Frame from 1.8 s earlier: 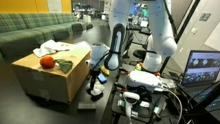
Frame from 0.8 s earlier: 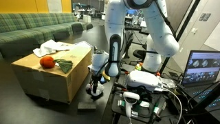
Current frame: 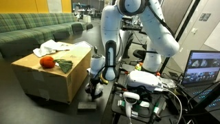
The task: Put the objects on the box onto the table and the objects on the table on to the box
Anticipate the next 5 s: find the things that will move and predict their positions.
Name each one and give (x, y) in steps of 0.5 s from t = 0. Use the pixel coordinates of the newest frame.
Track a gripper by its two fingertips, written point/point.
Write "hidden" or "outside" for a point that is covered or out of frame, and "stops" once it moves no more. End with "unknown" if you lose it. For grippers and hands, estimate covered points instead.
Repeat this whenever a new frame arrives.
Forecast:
white and pink plush toy: (95, 89) (93, 89) (93, 85) (93, 80) (94, 69) (94, 59) (92, 52) (86, 49) (80, 51) (76, 52) (76, 52)
gripper: (95, 88)/(93, 95) (93, 90)/(92, 93) (92, 89)/(92, 90) (93, 83)/(93, 84) (96, 73)/(95, 74) (94, 62)/(94, 63) (91, 55)/(91, 56) (85, 51)/(85, 52) (78, 54)/(77, 55) (76, 55)/(75, 56) (76, 52)/(73, 56)

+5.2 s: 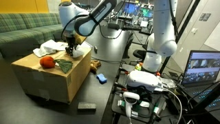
red plush radish with green leaves: (56, 64) (56, 64) (56, 64) (56, 64) (56, 64) (57, 63) (58, 63) (57, 62) (56, 59) (64, 57) (80, 57)
gripper: (75, 51)/(72, 55) (72, 44)/(66, 51) (59, 42)/(53, 50) (50, 45)/(43, 55) (46, 53)/(39, 63) (47, 55)/(41, 64) (47, 59)/(44, 65) (46, 60)/(45, 63) (45, 57)/(45, 60) (52, 53)/(51, 56) (71, 56)/(70, 57)

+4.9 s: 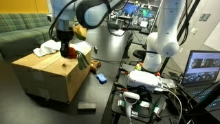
red plush radish with green leaves: (75, 56) (91, 59) (101, 65) (99, 77) (98, 85) (97, 89) (95, 93) (97, 98) stops
gripper: (66, 55)/(65, 57) (81, 57)/(81, 59) (91, 64)/(91, 65) (90, 75)/(90, 78) (91, 82)/(90, 84) (90, 88)/(89, 90) (88, 88)/(87, 91) (88, 83)/(85, 92) (88, 84)/(84, 93) (89, 90)/(84, 101) (93, 98)/(87, 111)

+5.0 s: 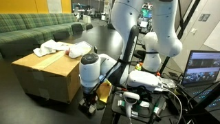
dark rectangular eraser: (87, 107) (87, 107) (87, 107) (87, 107) (87, 107) (87, 108) (86, 108) (85, 107) (83, 102) (80, 90) (76, 77)
gripper: (93, 98)/(87, 111) (94, 108)/(87, 121) (92, 109)/(85, 121) (93, 105)/(85, 116) (95, 104)/(88, 115) (95, 105)/(88, 115) (93, 107)/(88, 114) (91, 108)/(87, 114) (89, 102)/(86, 109) (91, 88)/(90, 94) (90, 70)/(89, 75)

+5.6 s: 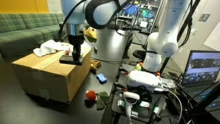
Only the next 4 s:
dark rectangular eraser: (71, 61) (60, 62) (57, 62) (56, 63) stops
gripper: (79, 59)/(78, 64) (67, 60)/(66, 65) (63, 61)/(61, 66) (61, 59)/(59, 66) (59, 48)/(55, 57) (74, 37)/(71, 43) (97, 35)/(95, 40) (108, 39)/(105, 44) (107, 38)/(103, 43)

